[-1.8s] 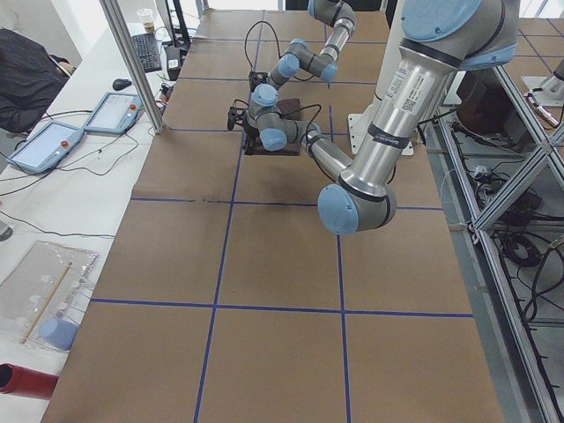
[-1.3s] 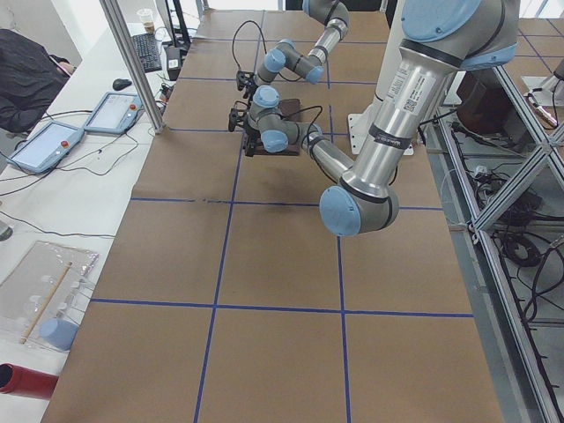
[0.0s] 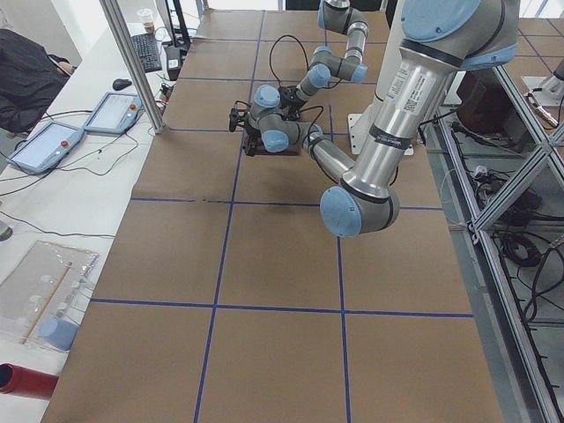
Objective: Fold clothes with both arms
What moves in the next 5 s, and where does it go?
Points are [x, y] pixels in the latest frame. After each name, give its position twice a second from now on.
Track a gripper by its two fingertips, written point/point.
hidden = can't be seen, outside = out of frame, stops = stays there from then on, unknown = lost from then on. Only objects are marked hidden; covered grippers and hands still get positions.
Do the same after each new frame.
robot's left gripper: [248, 155]/[250, 136] [248, 155]/[250, 136] [249, 156]/[251, 137] [249, 156]/[251, 137] [249, 156]/[251, 137] [249, 156]/[251, 138] [249, 156]/[251, 137] [249, 155]/[251, 137] [250, 157]/[251, 138] [255, 152]/[256, 134] [265, 147]/[267, 131]
robot's right gripper: [285, 121]/[281, 110] [287, 122]/[283, 111] [289, 123]/[285, 112] [288, 122]/[285, 114] [285, 118]/[284, 116] [279, 114]/[279, 114] [262, 107]/[261, 106] [253, 107]/[253, 106] [249, 111]/[249, 107] [239, 104]/[237, 90] [234, 87]/[233, 75]

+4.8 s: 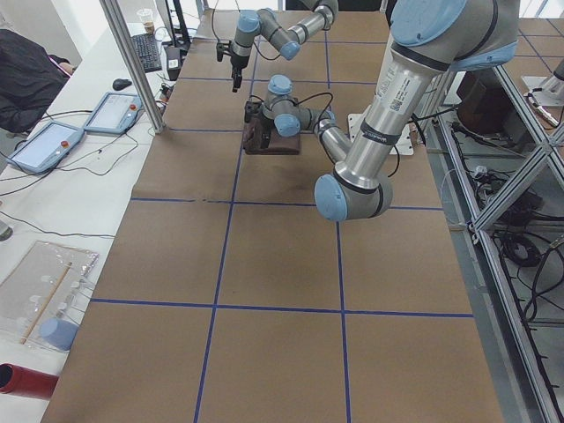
robot's left gripper: [261, 148]/[263, 131] [264, 147]/[266, 131] [261, 148]/[263, 133] [250, 153]/[252, 138] [233, 160]/[234, 146] [228, 149]/[231, 134] [236, 140]/[243, 125] [230, 162]/[242, 146] [233, 220]/[248, 200] [249, 268]/[260, 242] [276, 300]/[284, 270]
robot's right gripper: [235, 93]/[234, 80] [233, 84]/[233, 72] [234, 84]/[233, 71] [235, 84]/[234, 72] [235, 84]/[234, 72] [233, 78]/[233, 67] [234, 54]/[233, 44] [247, 24]/[243, 15] [272, 11]/[271, 2] [293, 11]/[293, 3] [294, 12]/[295, 5]

